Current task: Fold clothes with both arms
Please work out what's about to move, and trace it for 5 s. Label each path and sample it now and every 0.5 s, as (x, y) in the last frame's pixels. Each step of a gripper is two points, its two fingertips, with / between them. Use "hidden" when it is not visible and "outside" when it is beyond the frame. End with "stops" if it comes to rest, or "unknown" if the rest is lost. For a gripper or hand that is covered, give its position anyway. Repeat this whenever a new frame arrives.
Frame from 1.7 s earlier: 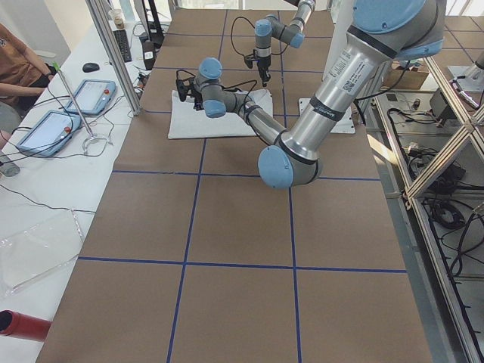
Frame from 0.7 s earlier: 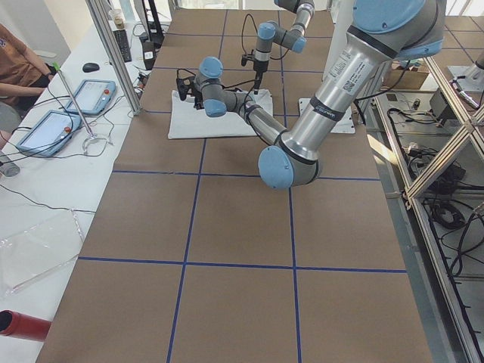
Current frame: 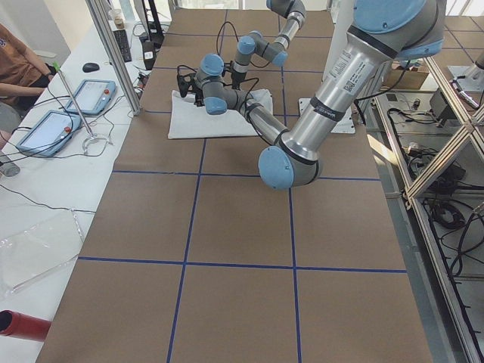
robot's right gripper: (233, 102)/(233, 92) (230, 100)/(229, 90) (228, 95)/(226, 86) (230, 89)/(229, 79) (242, 94)/(246, 86) (256, 93)/(263, 87) (259, 95)/(268, 90) (260, 97)/(269, 92) (260, 99)/(268, 95) stops

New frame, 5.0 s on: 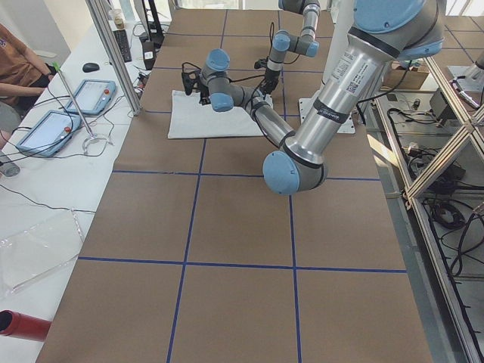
robot's left gripper: (201, 103)/(198, 93) (201, 103)/(198, 93) (219, 113)/(216, 103) (253, 123)/(248, 113) (273, 132)/(267, 123) (278, 136)/(272, 127) (280, 136)/(275, 130) (277, 126)/(277, 126) (276, 106)/(276, 106) (247, 96)/(247, 96) (220, 105)/(220, 104)
robot's right gripper: (263, 101)/(268, 98) (265, 98)/(266, 98) (266, 95)/(267, 95) (268, 95)/(269, 94) (269, 95)/(270, 94) (269, 95)/(270, 95) (269, 95)/(270, 95) (270, 94)/(270, 94) (273, 81)/(274, 80) (251, 72)/(251, 72) (223, 76)/(224, 76)

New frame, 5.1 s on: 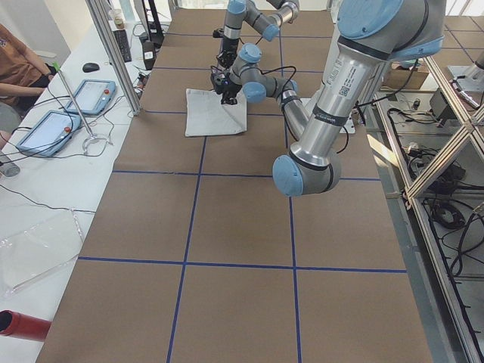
light grey shirt with black trim: (217, 110) (213, 112) (209, 113) (209, 113) (209, 113) (209, 113) (207, 113) (200, 110) stops
robot's left gripper: (217, 106)/(217, 106) (204, 116)/(204, 116) (184, 126)/(184, 125) (173, 130)/(173, 121) (173, 124)/(173, 115) (173, 126)/(173, 116) (173, 125)/(173, 115) (173, 124)/(173, 114) (174, 128)/(174, 117) (181, 140)/(183, 130) (179, 170)/(184, 160)
robot's right gripper: (220, 79)/(220, 78) (205, 88)/(206, 88) (188, 88)/(193, 85) (175, 71)/(184, 66) (190, 83)/(198, 78) (206, 97)/(208, 95) (195, 102)/(195, 102) (179, 90)/(179, 90) (179, 79)/(179, 79) (197, 54)/(197, 54) (215, 34)/(216, 33)

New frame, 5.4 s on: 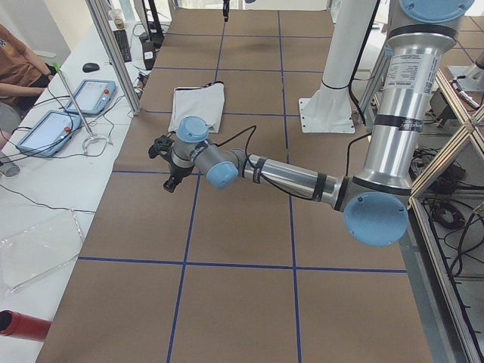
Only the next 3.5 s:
robot's left gripper: (172, 188)/(179, 179) (171, 208)/(180, 198) (182, 218)/(192, 203) (183, 223)/(197, 201) (183, 219)/(196, 198) (186, 223)/(199, 201) stops
robot's right gripper: (225, 24)/(226, 22) (238, 13)/(239, 7) (240, 12)/(241, 6) stops

